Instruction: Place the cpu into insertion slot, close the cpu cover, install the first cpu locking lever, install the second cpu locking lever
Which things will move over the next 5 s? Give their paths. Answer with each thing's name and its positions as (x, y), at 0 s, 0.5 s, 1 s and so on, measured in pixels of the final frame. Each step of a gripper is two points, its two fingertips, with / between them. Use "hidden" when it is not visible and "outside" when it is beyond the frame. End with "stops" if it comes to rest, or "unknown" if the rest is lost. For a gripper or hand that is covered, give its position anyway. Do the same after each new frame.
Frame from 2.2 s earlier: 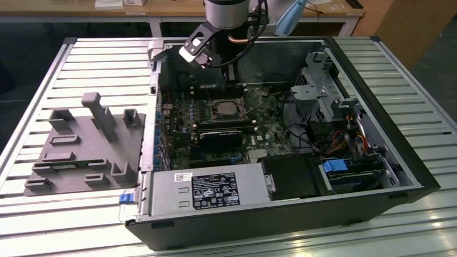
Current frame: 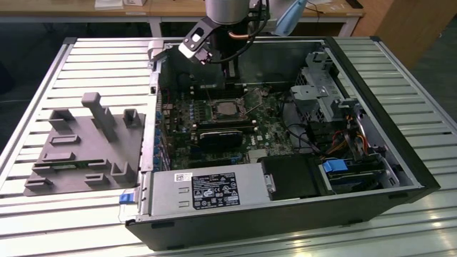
gripper: (230, 92)/(230, 91) (232, 91)/(232, 91) (237, 91)/(237, 91) (243, 91)/(243, 91) (249, 91)/(249, 90) (256, 90)/(256, 90) (262, 90)/(262, 90) (266, 90)/(266, 90) (267, 91)/(267, 91) (268, 93)/(268, 93) (268, 95)/(268, 95)

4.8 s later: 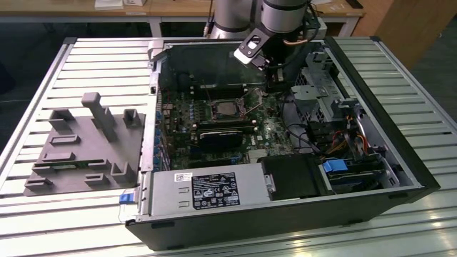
metal CPU socket cover: (252, 101) (252, 101) (252, 101) (252, 101) (251, 100) (250, 100) (248, 99) (246, 99) (244, 99) (242, 99) (236, 102)
gripper: (268, 94)/(268, 94) (268, 97)/(268, 96) (267, 99)/(267, 98) (267, 99)/(267, 99) (267, 99)/(267, 99) (262, 100)/(262, 100) (261, 100)/(261, 100) (259, 100)/(259, 100) (254, 100)/(254, 100) (249, 100)/(249, 100) (246, 101)/(246, 100)

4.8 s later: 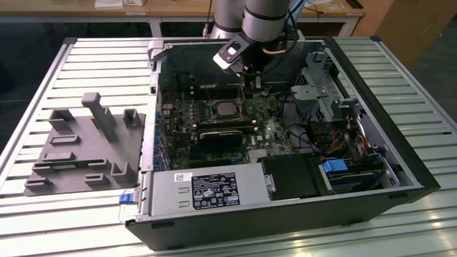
metal CPU socket cover: (240, 99) (230, 106) stops
gripper: (247, 101)/(247, 100) (244, 101)/(244, 101) (242, 101)/(242, 101) (239, 101)/(239, 101) (236, 102)/(236, 101) (236, 102)/(236, 102) (233, 102)/(233, 102) stops

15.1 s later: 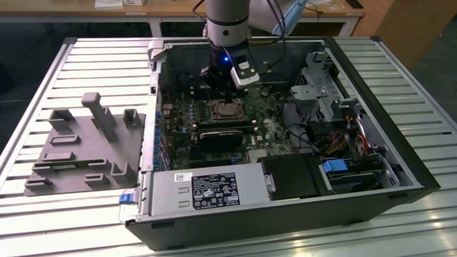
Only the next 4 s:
gripper: (229, 104)/(229, 104) (229, 104)/(229, 104) (229, 104)/(229, 104) (229, 102)/(229, 102) (229, 99)/(229, 99) (229, 96)/(229, 96) (230, 93)/(229, 93) (229, 93)/(229, 93) (225, 93)/(224, 93)

